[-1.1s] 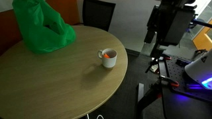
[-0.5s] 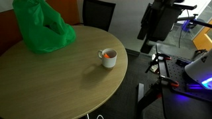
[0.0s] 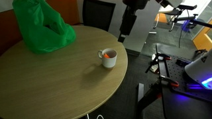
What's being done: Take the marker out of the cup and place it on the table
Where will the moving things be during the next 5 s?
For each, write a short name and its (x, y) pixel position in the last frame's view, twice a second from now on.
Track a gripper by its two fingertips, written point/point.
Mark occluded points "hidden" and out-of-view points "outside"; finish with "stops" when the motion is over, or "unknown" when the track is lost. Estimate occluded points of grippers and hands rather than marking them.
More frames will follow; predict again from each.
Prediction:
orange marker: (107, 59) (107, 59) (107, 59) (107, 59) (107, 59) (107, 59) (107, 59) (107, 58) (107, 57) (105, 61) (102, 66)
gripper: (121, 31)/(120, 41) (109, 38)/(108, 49) (108, 39)/(108, 49) (106, 41)/(110, 51) (108, 47)/(111, 53) (109, 51)/(113, 57) (107, 51)/(110, 55) (108, 54)/(110, 58) (107, 56)/(108, 58) (103, 50)/(104, 52) (106, 47)/(107, 49)

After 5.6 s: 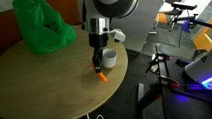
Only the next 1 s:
orange marker: (99, 73) (88, 73) (78, 74)
gripper: (99, 70)/(98, 72) (85, 71)/(83, 73) (81, 60)/(75, 64)

